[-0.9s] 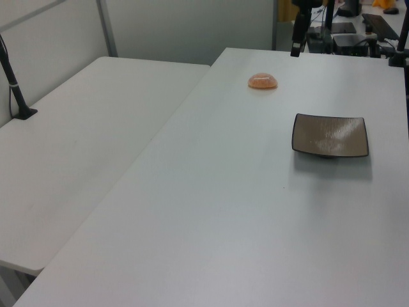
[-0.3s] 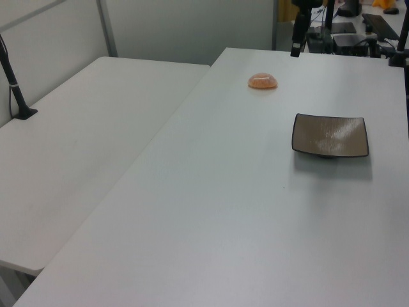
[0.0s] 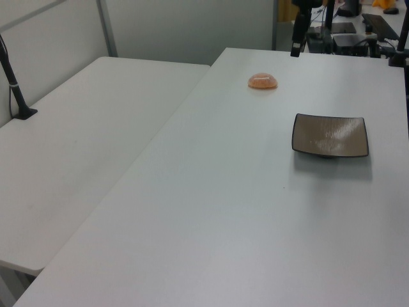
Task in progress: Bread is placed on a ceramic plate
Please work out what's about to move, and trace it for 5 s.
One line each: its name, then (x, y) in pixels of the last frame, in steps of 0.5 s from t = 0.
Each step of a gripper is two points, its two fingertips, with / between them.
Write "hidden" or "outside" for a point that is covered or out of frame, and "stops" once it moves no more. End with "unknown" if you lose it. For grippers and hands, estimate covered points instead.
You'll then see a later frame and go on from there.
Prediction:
orange bread roll: (263, 81) (263, 81) (263, 81) (263, 81) (263, 81) (263, 81) (263, 81) (263, 81) (263, 81) (261, 82) (260, 72)
gripper: (298, 46)/(294, 56) (298, 47)/(294, 58) (297, 53)/(292, 63) (292, 36)/(288, 46) (277, 27)/(270, 38) (269, 28)/(259, 40) (268, 40)/(257, 52) (264, 63)/(254, 75) (266, 73)/(258, 86) (265, 77)/(260, 89) (262, 80)/(260, 84)

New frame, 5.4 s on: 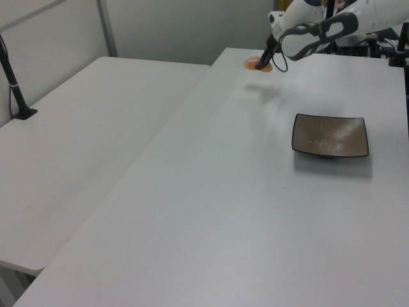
orange bread roll: (258, 64) (262, 48) (277, 45) (300, 59) (325, 81) (330, 107) (328, 125) (330, 133) (330, 137) stops
gripper: (260, 63)/(258, 67) (262, 48)/(260, 52) (278, 44)/(276, 46) (305, 54)/(305, 56) (325, 81)/(326, 84) (330, 109)/(330, 112) (329, 126)/(329, 131) (329, 126)/(330, 135) (326, 108)/(327, 120) (318, 61)/(315, 71) (318, 37)/(310, 45)

